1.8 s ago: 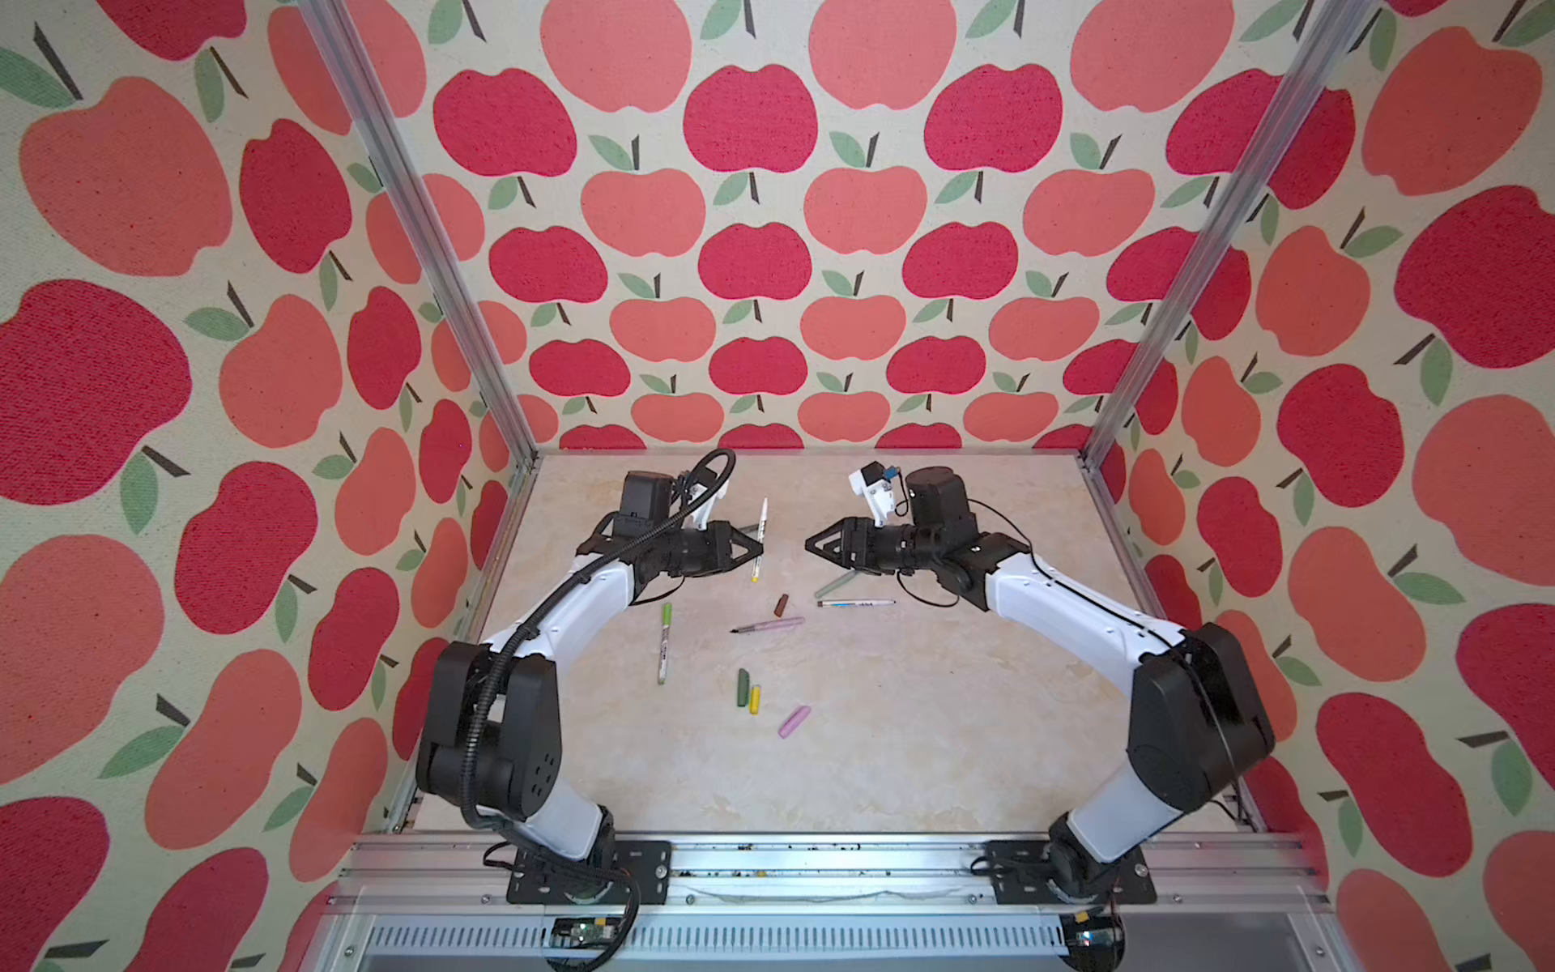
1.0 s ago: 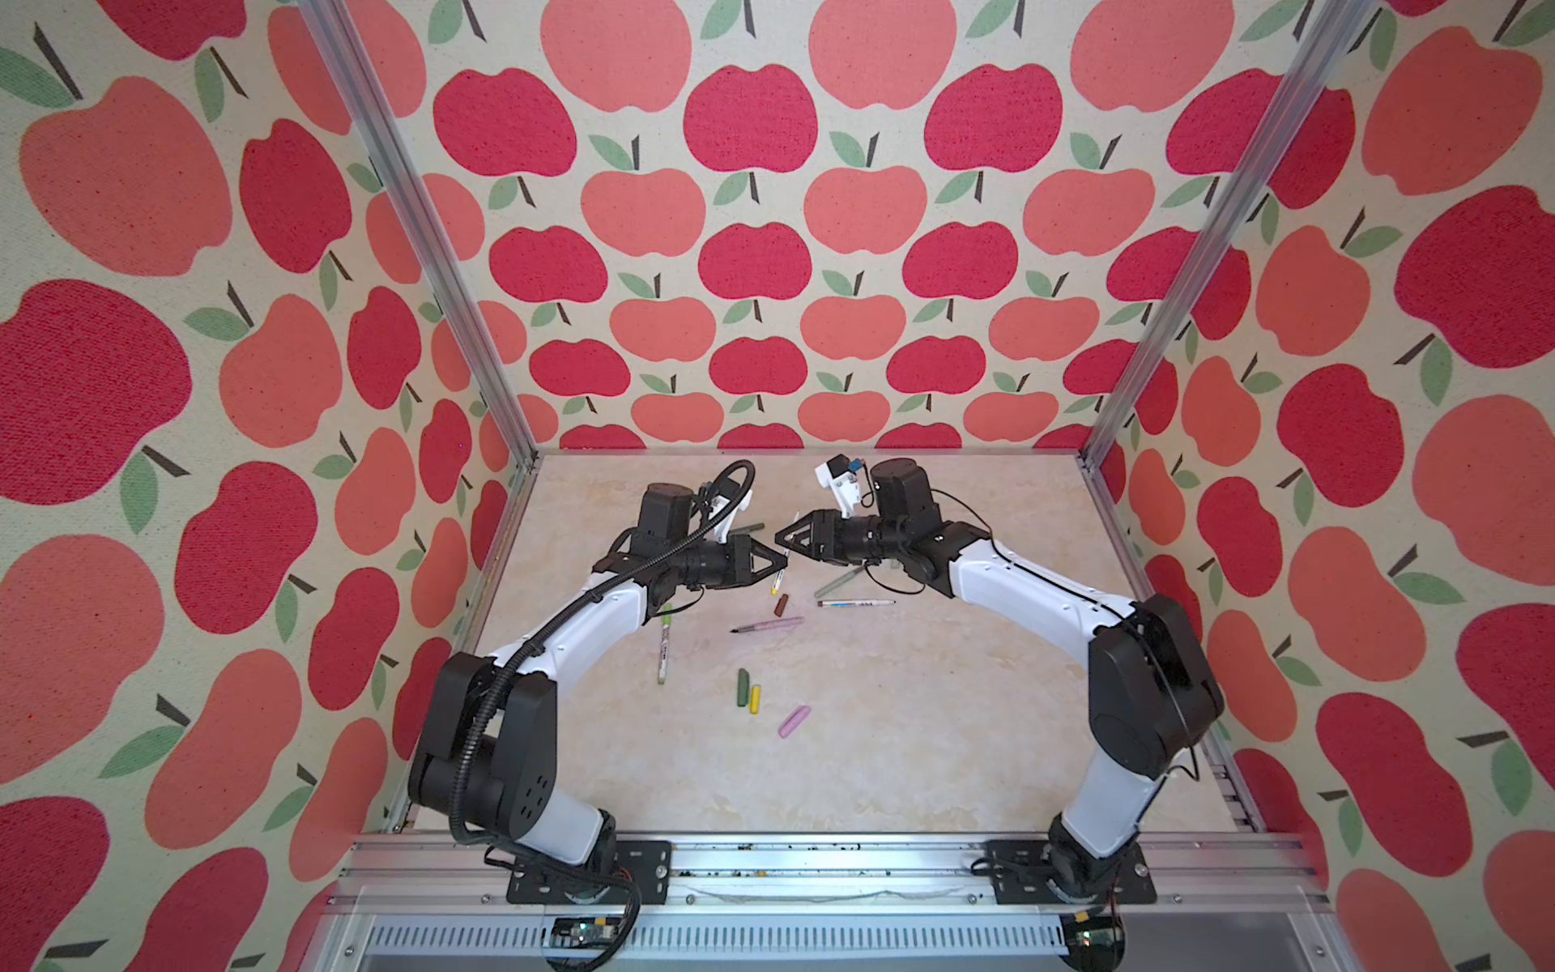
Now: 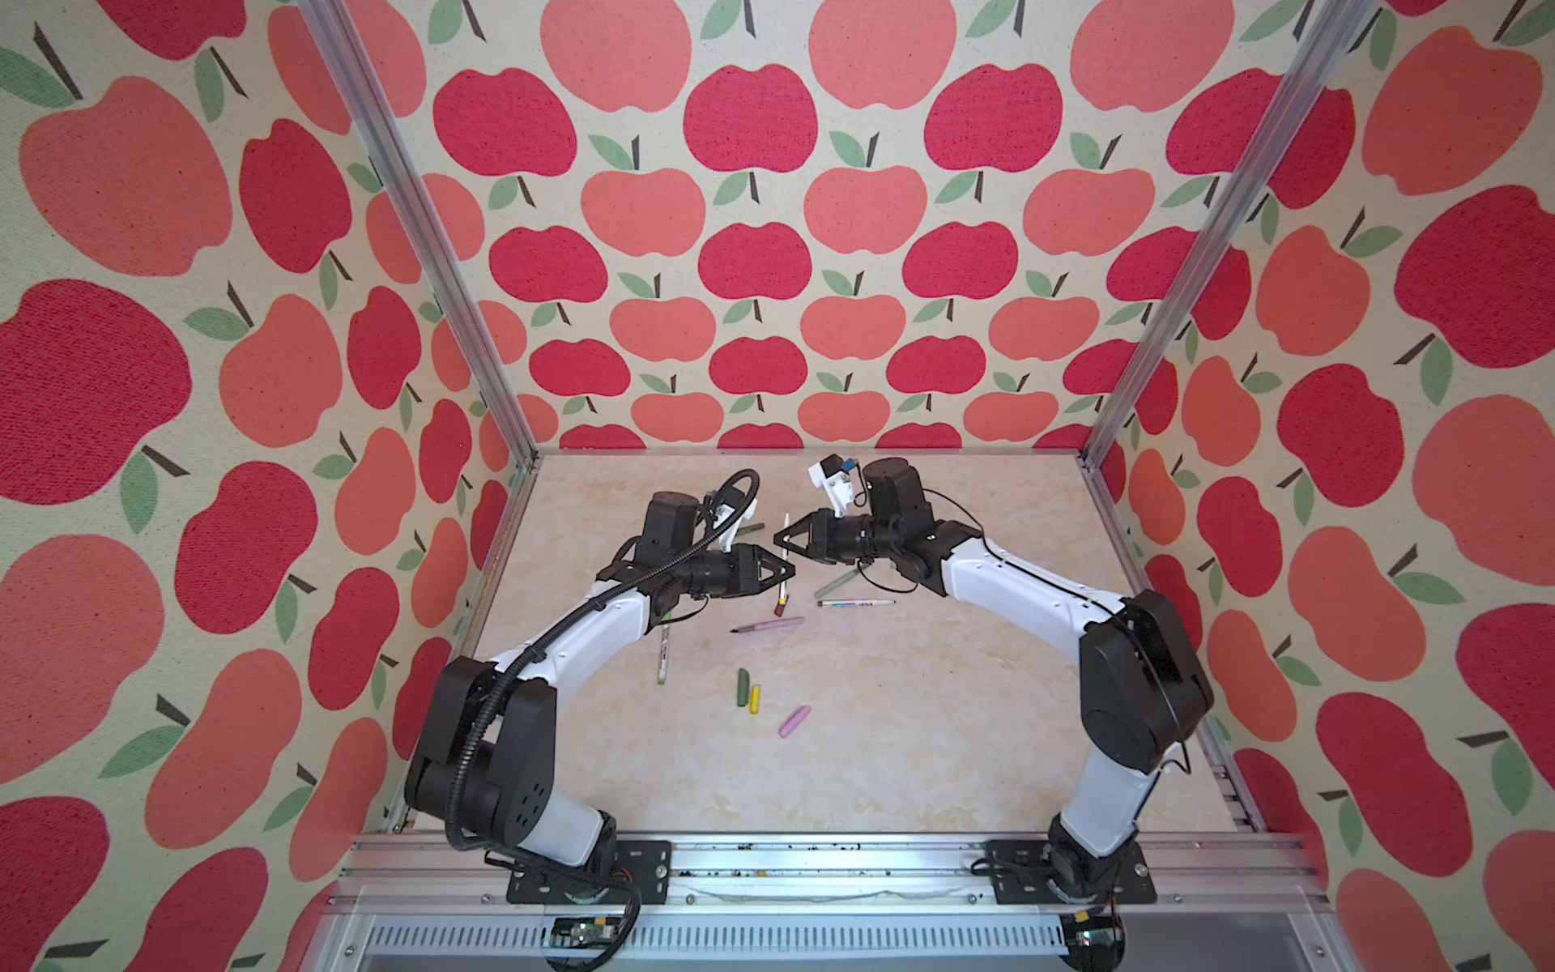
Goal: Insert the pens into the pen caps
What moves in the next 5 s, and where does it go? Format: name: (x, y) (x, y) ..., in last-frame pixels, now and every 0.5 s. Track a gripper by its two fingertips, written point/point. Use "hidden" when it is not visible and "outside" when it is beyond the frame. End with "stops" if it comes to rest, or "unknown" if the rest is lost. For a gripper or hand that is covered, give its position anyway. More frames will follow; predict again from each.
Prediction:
white pen with yellow end: (785, 566) (785, 570) (734, 562) (676, 579) (671, 611) (675, 614) (677, 615) (680, 613) (686, 612) (694, 612) (699, 609)
left gripper: (794, 566)/(792, 576) (794, 570)/(792, 578) (746, 570)/(744, 577) (693, 591)/(691, 598) (686, 623)/(683, 630) (689, 626)/(687, 633) (692, 625)/(689, 632) (694, 625)/(692, 632) (701, 623)/(698, 630) stops
right gripper: (773, 535)/(775, 542) (771, 536)/(773, 544) (776, 559)/(781, 571) (754, 652)/(774, 669) (746, 701)/(769, 718) (746, 694)/(764, 709) (748, 694)/(761, 707) (754, 697)/(768, 711) (760, 695)/(774, 712) stops

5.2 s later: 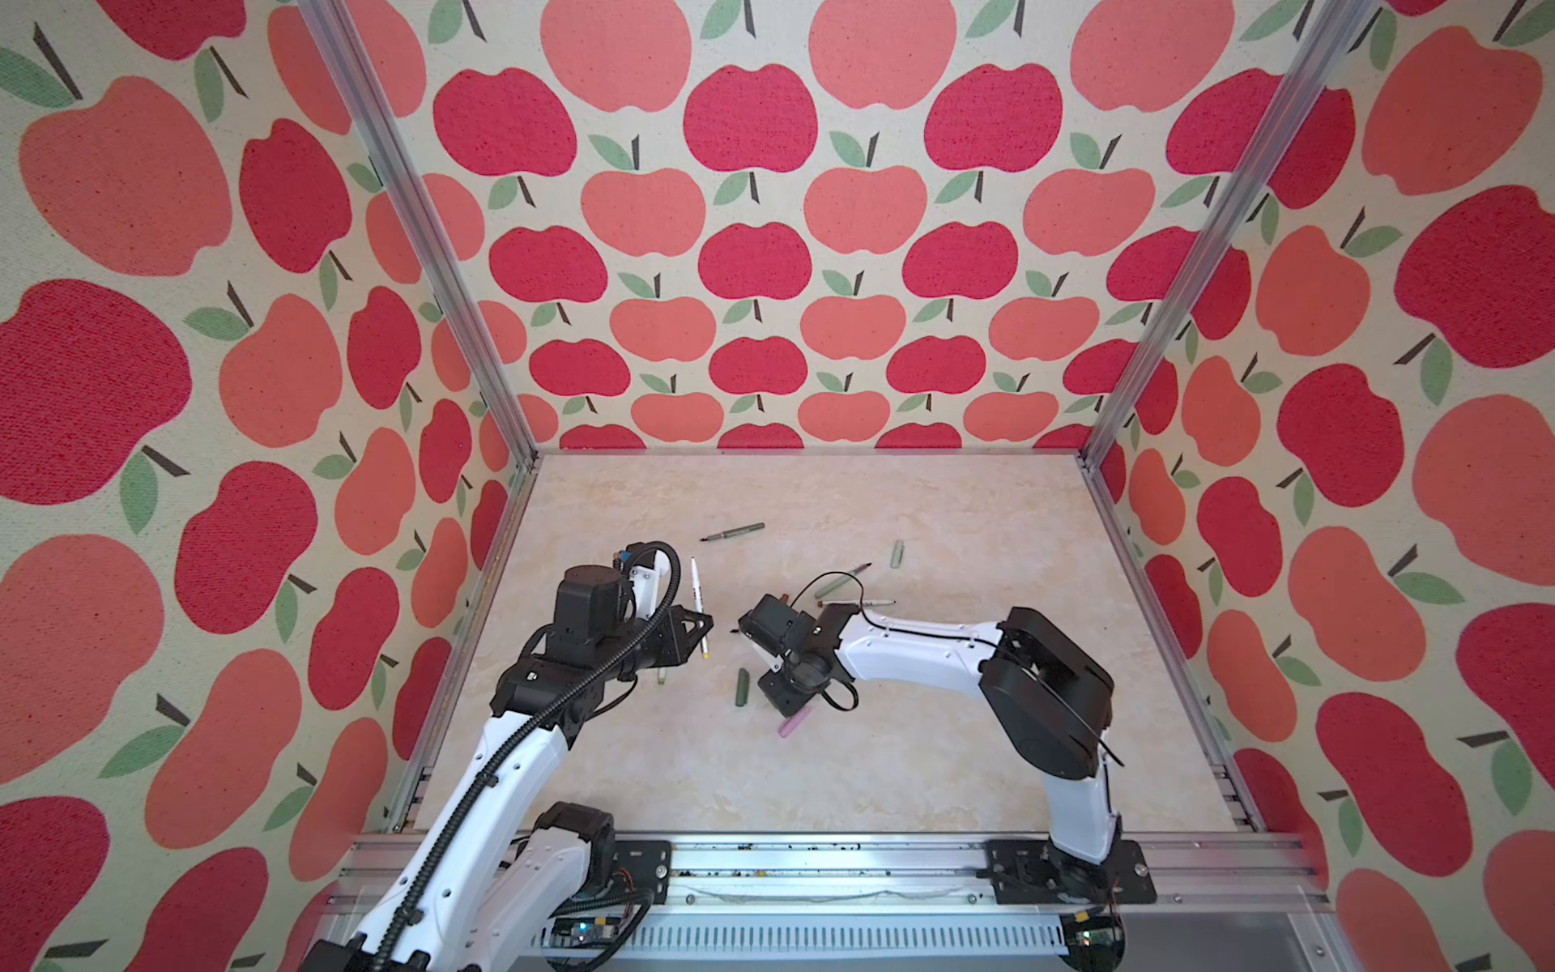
white pen with yellow end: (700, 607) (724, 603) (772, 610) (794, 613) (808, 615) stops
left gripper: (712, 620)/(709, 627) (734, 614)/(732, 623) (781, 622)/(779, 630) (804, 627)/(801, 634) (818, 629)/(815, 636) stops
right gripper: (770, 695)/(785, 712) (790, 663)/(803, 678) (822, 588)/(828, 599) (821, 561)/(825, 569) (812, 548)/(815, 555) stops

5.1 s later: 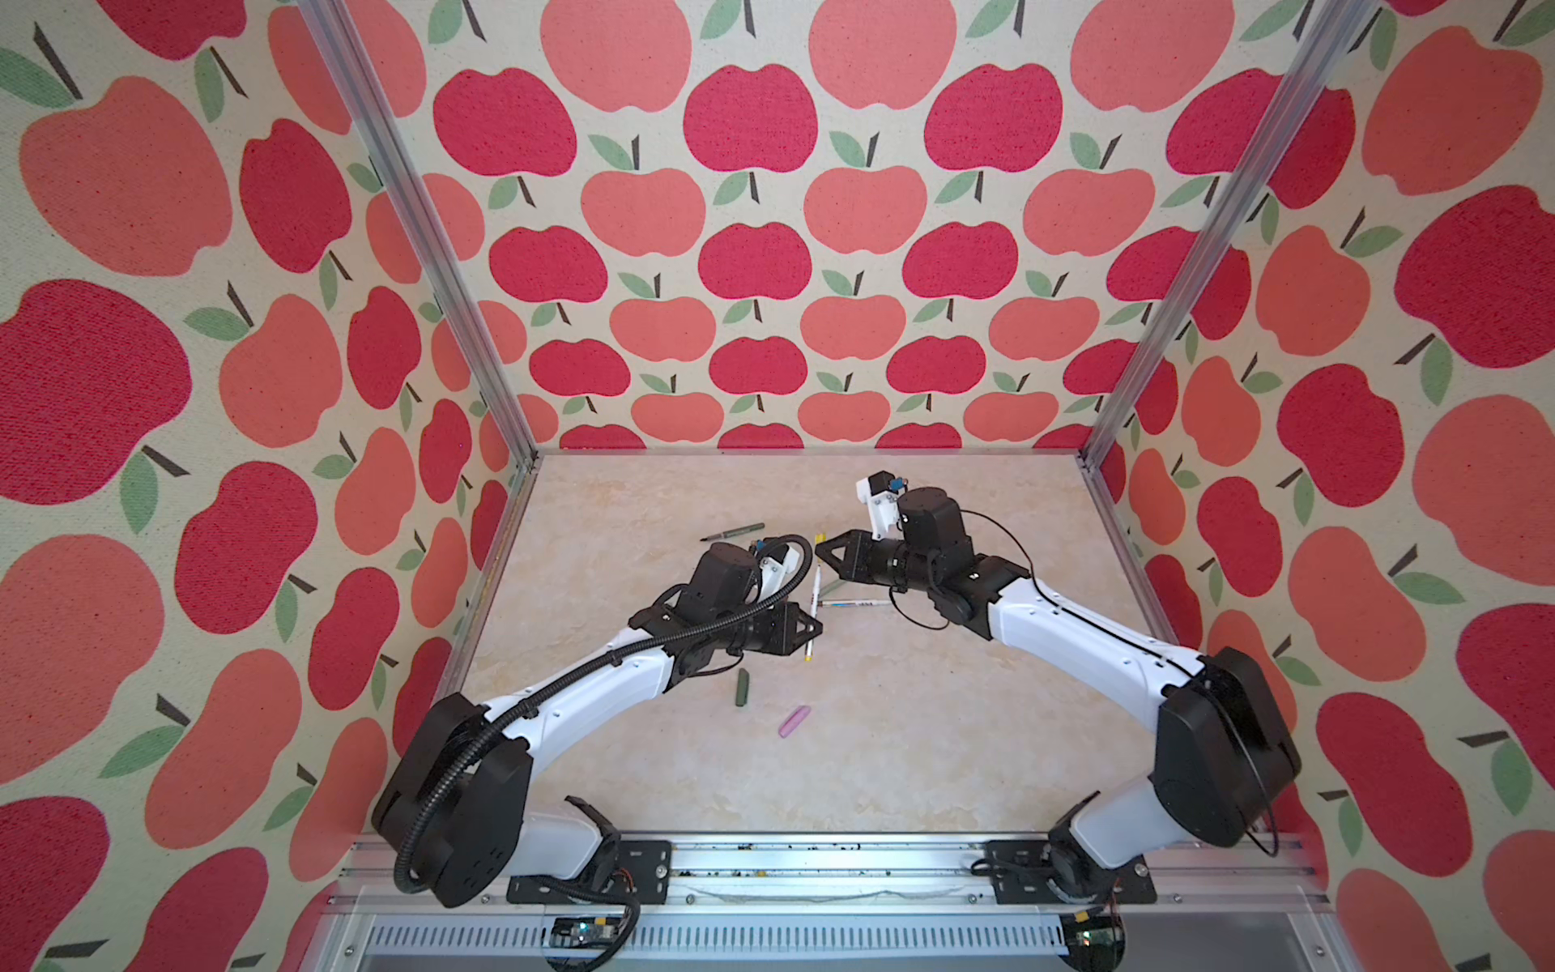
yellow pen cap: (819, 547) (818, 551) (815, 559) (814, 566) (812, 563) (810, 560) (812, 573) (812, 579) (814, 579) (809, 572) (797, 561)

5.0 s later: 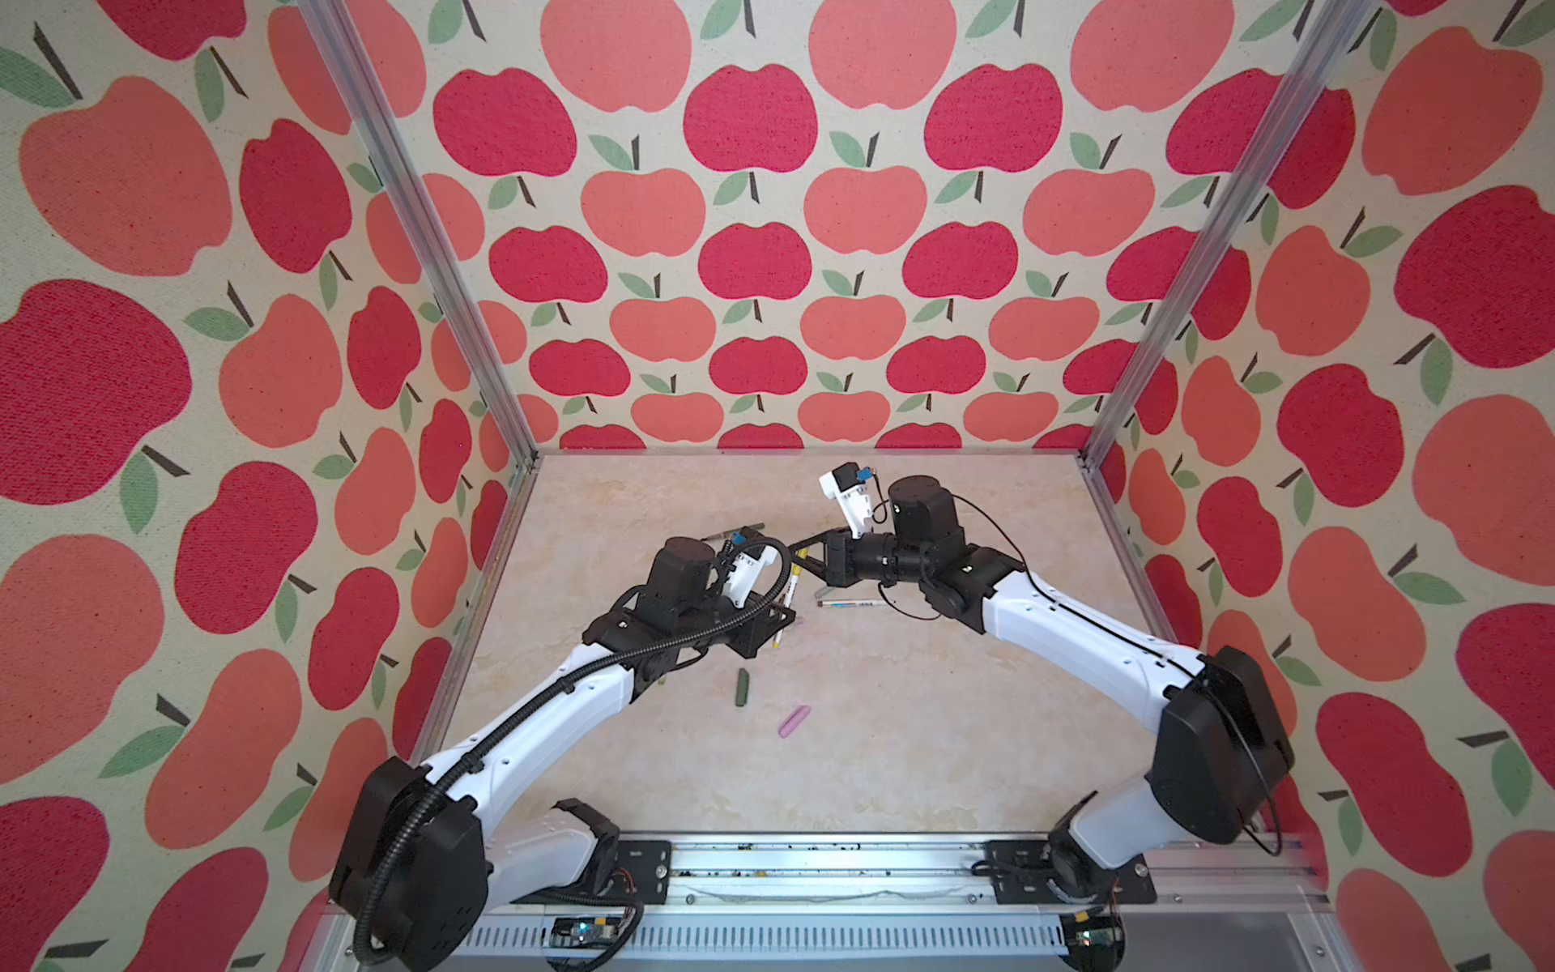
white pen with yellow end: (785, 605) (777, 598) (782, 590) (759, 591) (717, 620) (712, 651) stops
yellow pen cap: (797, 561) (792, 554) (796, 547) (769, 548) (722, 578) (719, 615) hidden hidden hidden (712, 622) (712, 622)
left gripper: (794, 612)/(792, 620) (787, 605)/(785, 612) (790, 597)/(788, 604) (776, 599)/(772, 606) (739, 629)/(732, 633) (720, 663)/(709, 663) (717, 666)/(705, 666) (720, 663)/(701, 664) (722, 626)/(703, 642) (701, 578)/(696, 621) (675, 582)/(674, 634)
right gripper: (790, 547)/(792, 559) (782, 542)/(787, 554) (787, 534)/(790, 546) (794, 526)/(797, 538) (799, 528)/(804, 540) (803, 543)/(806, 554) (807, 547)/(809, 556) (808, 549)/(810, 559) (808, 559)/(812, 570) (789, 583)/(801, 596) (757, 604)/(778, 619)

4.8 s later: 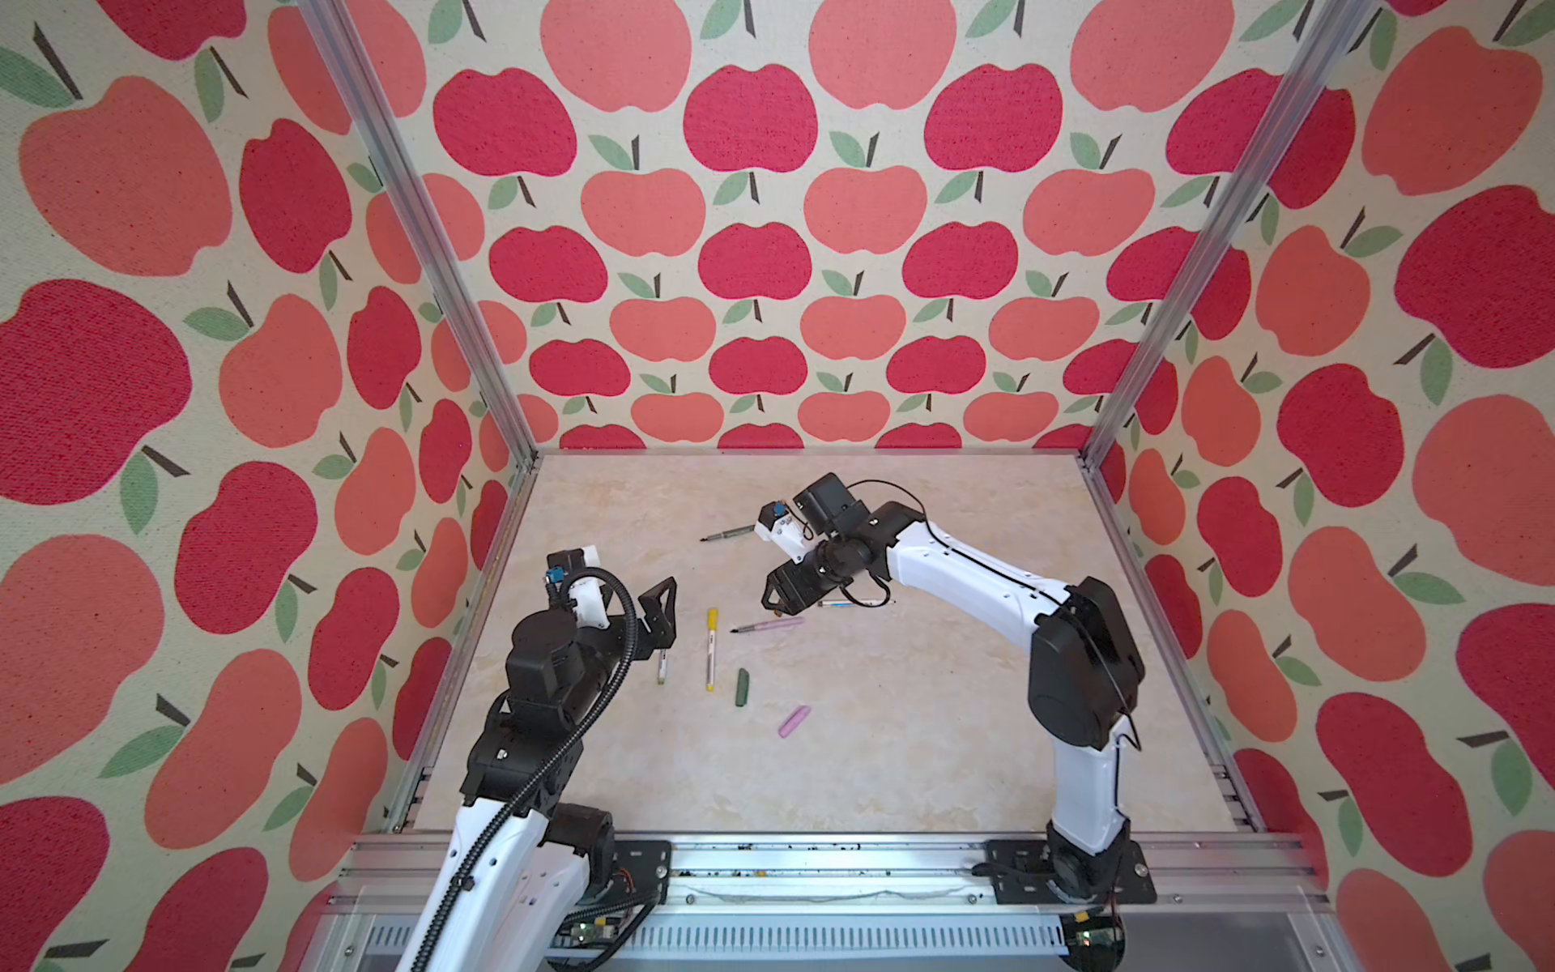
pink pen: (768, 625) (768, 625) (768, 625) (768, 626) (768, 623) (773, 571) (771, 539) (765, 539) stops
left gripper: (673, 578)/(673, 634) (678, 587)/(675, 634) (678, 587)/(676, 633) (681, 593)/(678, 637) (685, 591)/(678, 637) (710, 588)/(694, 630) (764, 584)/(737, 615) (780, 564)/(768, 581) stops
right gripper: (763, 600)/(782, 615) (747, 609)/(771, 626) (748, 617)/(770, 632) (758, 623)/(771, 633) (760, 618)/(772, 628) (765, 564)/(774, 573) (764, 525)/(767, 533) stops

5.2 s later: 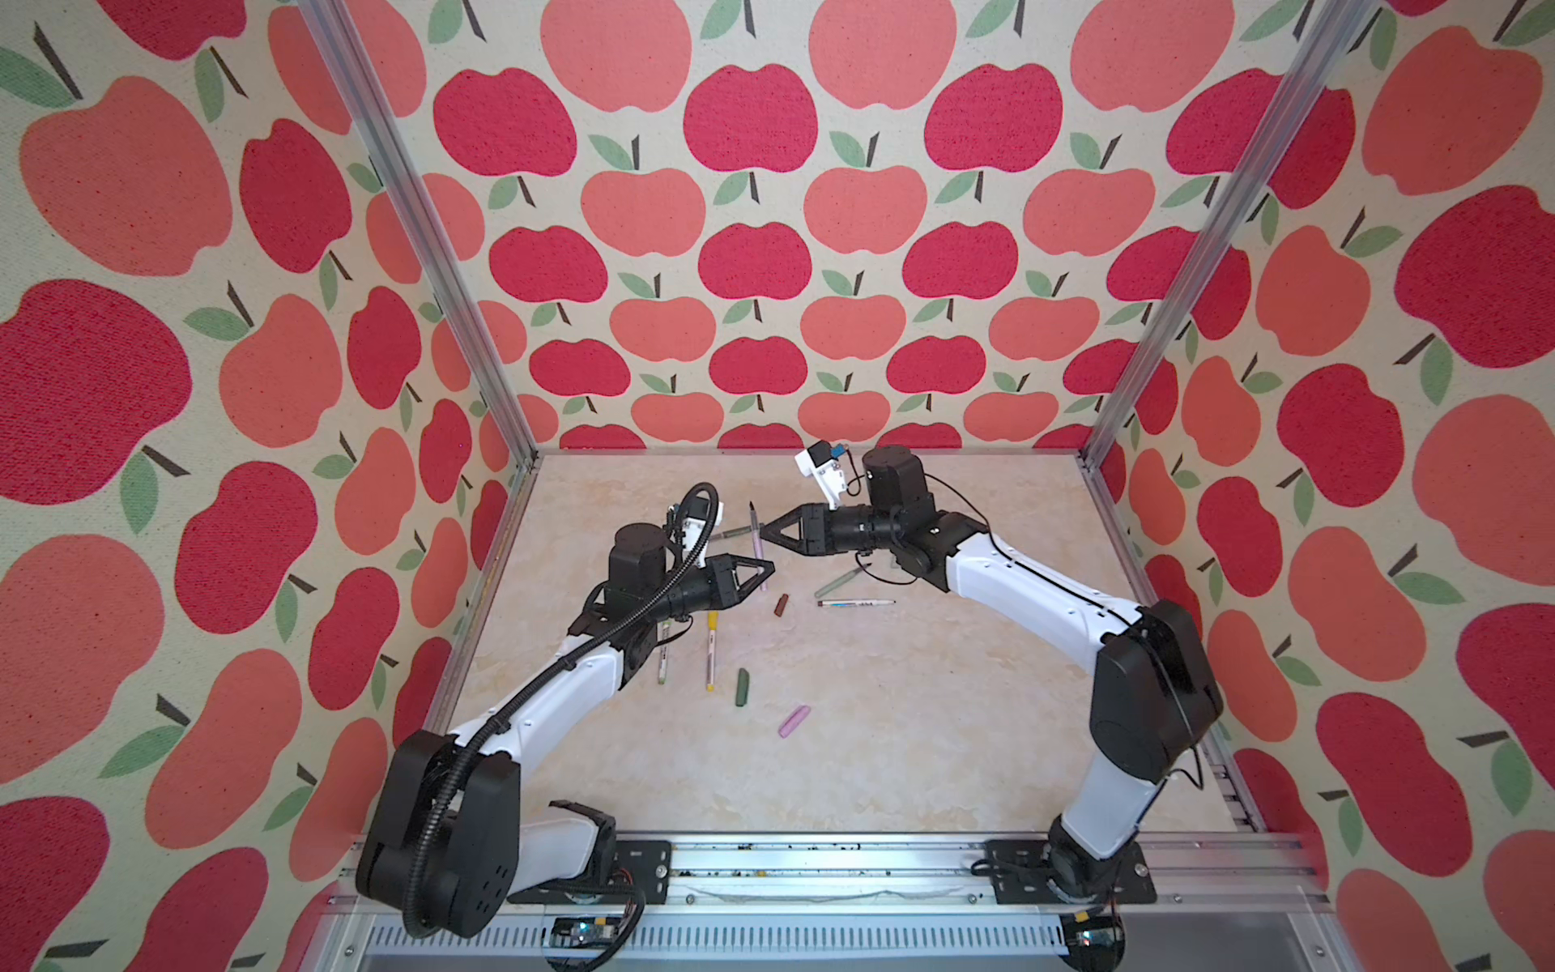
pink pen: (758, 547) (727, 571) (702, 594) (700, 607) (698, 606) (698, 605) (703, 605) (726, 609) (767, 620) (784, 618) (781, 614)
pink pen cap: (792, 722) (792, 722) (792, 722) (792, 721) (792, 717) (793, 713) (798, 697) (812, 631) (807, 568) (796, 552) (792, 554)
left gripper: (773, 564)/(770, 573) (743, 588)/(739, 598) (718, 609)/(713, 619) (714, 615)/(709, 624) (711, 613)/(708, 623) (710, 612)/(708, 622) (715, 614)/(712, 624) (739, 624)/(734, 633) (778, 642)/(773, 651) (792, 647)/(787, 655) (791, 640)/(786, 649)
right gripper: (761, 527)/(763, 537) (769, 619)/(780, 641) (776, 701)/(797, 724) (778, 733)/(808, 723) (780, 719)/(800, 715) (783, 707)/(795, 709) (789, 693)/(801, 696) (807, 626)/(816, 632) (802, 556)/(806, 565) (791, 541)/(794, 548) (787, 544)/(790, 551)

